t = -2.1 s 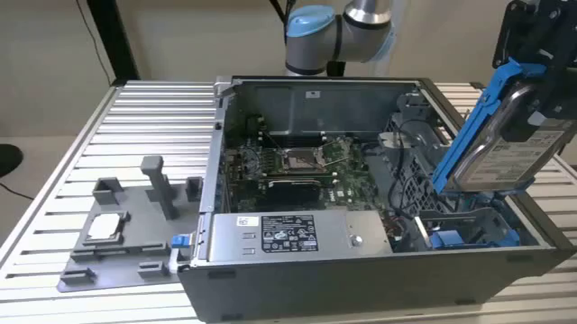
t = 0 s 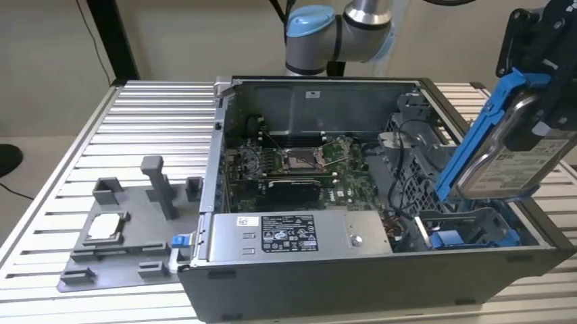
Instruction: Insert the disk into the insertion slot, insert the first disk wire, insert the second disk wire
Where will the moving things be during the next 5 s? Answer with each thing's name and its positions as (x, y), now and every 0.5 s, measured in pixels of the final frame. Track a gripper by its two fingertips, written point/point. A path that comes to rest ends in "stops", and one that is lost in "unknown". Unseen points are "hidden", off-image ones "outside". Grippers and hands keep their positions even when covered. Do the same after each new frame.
hard disk in blue caddy: (520, 140) (516, 147) (513, 154) (510, 159) (508, 163) (506, 167) (502, 171) (500, 175) (498, 177) (495, 180) (493, 181)
gripper: (507, 135)/(507, 135) (505, 144)/(505, 144) (503, 150)/(503, 150) (498, 154)/(498, 154) (495, 159)/(495, 159) (495, 163)/(495, 163) (492, 167)/(492, 167) (489, 170)/(489, 170) (486, 172)/(486, 172) (484, 175)/(484, 175) (482, 178)/(482, 178)

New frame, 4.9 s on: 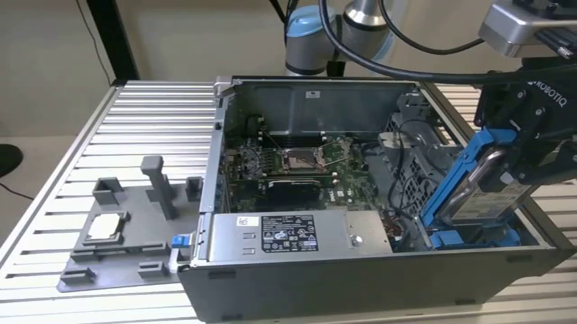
hard disk in blue caddy: (493, 181) (490, 184) (488, 186) (486, 188) (485, 190) (458, 228) (447, 244) stops
gripper: (482, 177)/(482, 177) (479, 180)/(479, 180) (477, 183)/(477, 183) (474, 187)/(474, 187) (473, 188)/(473, 188) (462, 154)/(501, 212) (462, 154)/(502, 212) (465, 154)/(505, 212) (467, 153)/(506, 208) (467, 151)/(504, 205) (465, 152)/(501, 205)

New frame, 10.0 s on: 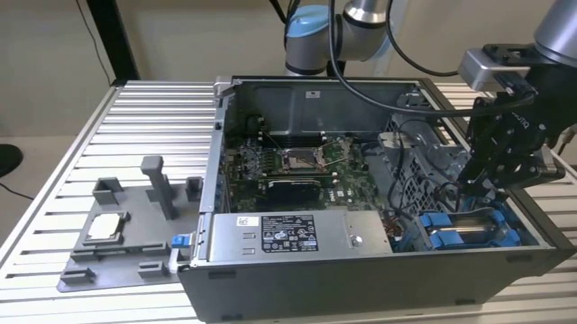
gripper: (461, 155)/(492, 204) (461, 155)/(492, 204) (461, 155)/(492, 204) (470, 184)/(470, 184) (470, 184)/(470, 184) (470, 184)/(470, 184) (473, 188)/(473, 188) (474, 191)/(474, 191) (477, 196)/(477, 196) stops

